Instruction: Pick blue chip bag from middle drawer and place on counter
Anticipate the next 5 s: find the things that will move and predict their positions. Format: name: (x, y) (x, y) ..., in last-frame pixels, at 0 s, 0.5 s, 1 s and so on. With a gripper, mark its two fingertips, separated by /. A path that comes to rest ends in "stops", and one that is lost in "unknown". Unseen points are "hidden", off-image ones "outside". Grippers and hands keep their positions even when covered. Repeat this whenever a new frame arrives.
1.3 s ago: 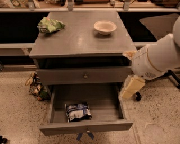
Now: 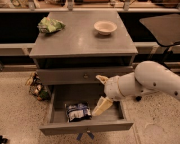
robot gripper: (93, 115)/(96, 76) (92, 115)/(95, 80) (91, 116)/(93, 83) (92, 115)/(95, 85) (96, 112)/(99, 85) (97, 112)/(100, 87) (95, 114)/(97, 89) (91, 115)/(93, 91) (89, 115)/(90, 91) (86, 117)/(88, 93) (84, 118)/(86, 94)

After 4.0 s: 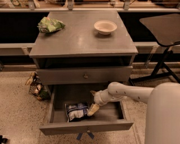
blue chip bag: (78, 112) (78, 112) (78, 112) (78, 111) (78, 110) (80, 109) (81, 108) (81, 107) (81, 102) (81, 95) (81, 88)
robot gripper: (89, 115)/(90, 91) (86, 117)/(88, 93) (84, 118)/(86, 94) (83, 117)/(84, 96) (82, 114)/(82, 100) (85, 110)/(86, 100) (87, 109)/(88, 100) (88, 108)/(89, 98) (87, 105)/(89, 94) (88, 99)/(90, 88) (88, 93)/(91, 81)

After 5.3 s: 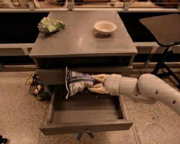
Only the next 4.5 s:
blue chip bag: (81, 83) (83, 70) (84, 57) (85, 45) (84, 36) (83, 31) (81, 33) stops
robot gripper: (88, 88)/(91, 76) (90, 75)/(94, 64) (92, 62)/(97, 51) (93, 51)/(98, 40) (91, 42)/(96, 30) (89, 36)/(94, 25) (87, 38)/(91, 28) (86, 40)/(92, 26) (84, 45)/(94, 20) (84, 49)/(95, 15)

